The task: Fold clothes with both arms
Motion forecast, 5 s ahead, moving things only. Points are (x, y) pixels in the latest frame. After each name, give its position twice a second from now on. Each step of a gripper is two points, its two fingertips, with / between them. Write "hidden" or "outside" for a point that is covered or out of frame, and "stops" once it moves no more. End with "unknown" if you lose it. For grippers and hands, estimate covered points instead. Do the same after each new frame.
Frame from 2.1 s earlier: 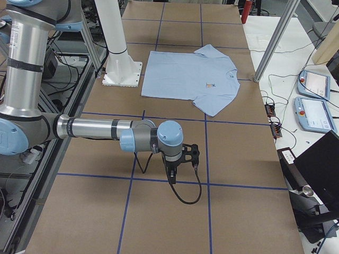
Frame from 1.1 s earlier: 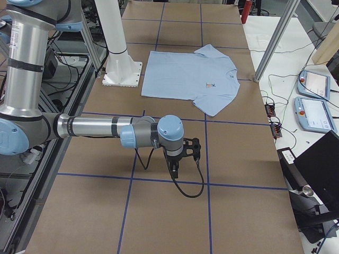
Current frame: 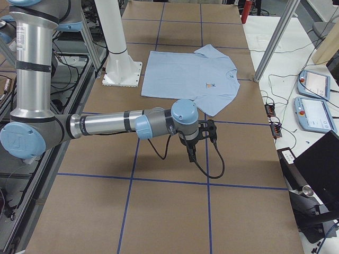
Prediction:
robot's right gripper: (190, 140)/(192, 159) (207, 124)/(212, 141) (211, 119)/(217, 136) (215, 106)/(219, 121) (217, 103)/(220, 115) (215, 107)/(217, 116) (214, 111)/(215, 118) (213, 112)/(214, 118) (213, 113)/(214, 115) (215, 107)/(215, 108) (216, 88)/(216, 88)

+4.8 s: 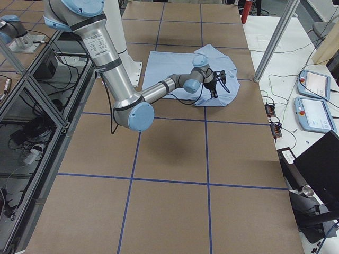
robot's left gripper: outside outside outside outside outside (210, 9)/(208, 12) (210, 27)/(210, 30) (210, 40)/(210, 42) (211, 42)/(212, 45) (211, 44)/(211, 47) (209, 46)/(210, 48)
robot's right gripper: (216, 97)/(216, 97) (214, 79)/(214, 79) (209, 77)/(208, 79) (211, 67)/(212, 76) (222, 65)/(225, 75) (229, 78)/(234, 89) (230, 89)/(237, 101) (230, 91)/(237, 103) stops

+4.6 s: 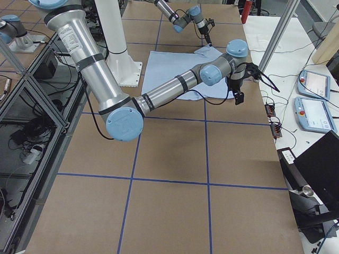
robot's left gripper: (210, 45)/(211, 47) (209, 46)/(209, 48) (209, 47)/(209, 48) (207, 53)/(207, 53) (206, 61)/(206, 61) (208, 62)/(208, 62) (206, 57)/(206, 61) (196, 46)/(194, 50) (182, 39)/(181, 43) (164, 45)/(165, 48) (154, 49)/(155, 52)
robot's right gripper: (230, 92)/(237, 104) (230, 91)/(237, 104) (229, 91)/(236, 104) (229, 91)/(236, 104) (229, 91)/(236, 104) (228, 91)/(235, 103) (220, 88)/(226, 101) (197, 81)/(198, 93) (172, 84)/(170, 95) (153, 86)/(150, 95) (149, 85)/(146, 94)

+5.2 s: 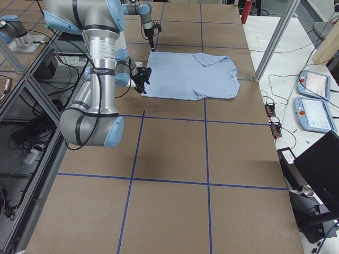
robot's right gripper: (149, 85)/(146, 93) (149, 85)/(146, 93) (148, 84)/(145, 93) (148, 84)/(145, 93) (148, 83)/(145, 92) (147, 83)/(144, 92) (146, 85)/(143, 90) (146, 90)/(143, 95) stops

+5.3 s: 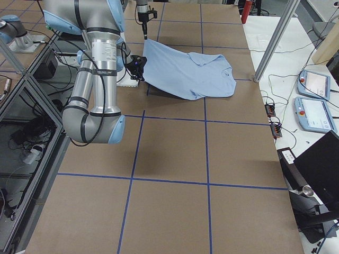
robot's left gripper: (146, 41)/(146, 41) (145, 22)/(145, 22) (168, 20)/(168, 20) (188, 28)/(188, 28) (201, 42)/(201, 42) (204, 48)/(204, 48) (204, 48)/(204, 48) (197, 44)/(196, 48) (183, 45)/(182, 50) (178, 50)/(178, 53) (174, 53)/(174, 55)
robot's right gripper: (144, 81)/(143, 81) (144, 66)/(144, 66) (164, 59)/(164, 59) (190, 68)/(190, 68) (204, 83)/(204, 83) (206, 88)/(206, 88) (206, 87)/(205, 90) (207, 80)/(205, 88) stops

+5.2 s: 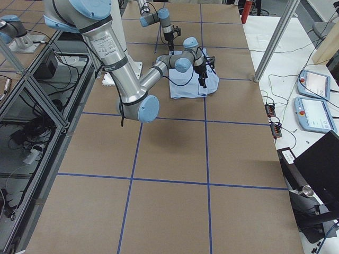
light blue t-shirt: (192, 75) (192, 73) (192, 71) (194, 65) (200, 64) (206, 62) (211, 61) stops
robot's left gripper: (173, 53)/(173, 56) (173, 54)/(173, 54) (177, 49)/(177, 49) (196, 42)/(196, 42) (220, 42)/(220, 42) (228, 42)/(228, 44) (226, 37)/(224, 44) stops
robot's right gripper: (206, 79)/(205, 88) (206, 79)/(205, 88) (206, 79)/(205, 88) (206, 79)/(205, 88) (206, 77)/(205, 86) (206, 74)/(205, 83) (205, 68)/(201, 76) (199, 69)/(195, 76) (196, 73)/(192, 78) (194, 75)/(191, 79) (193, 76)/(193, 76)

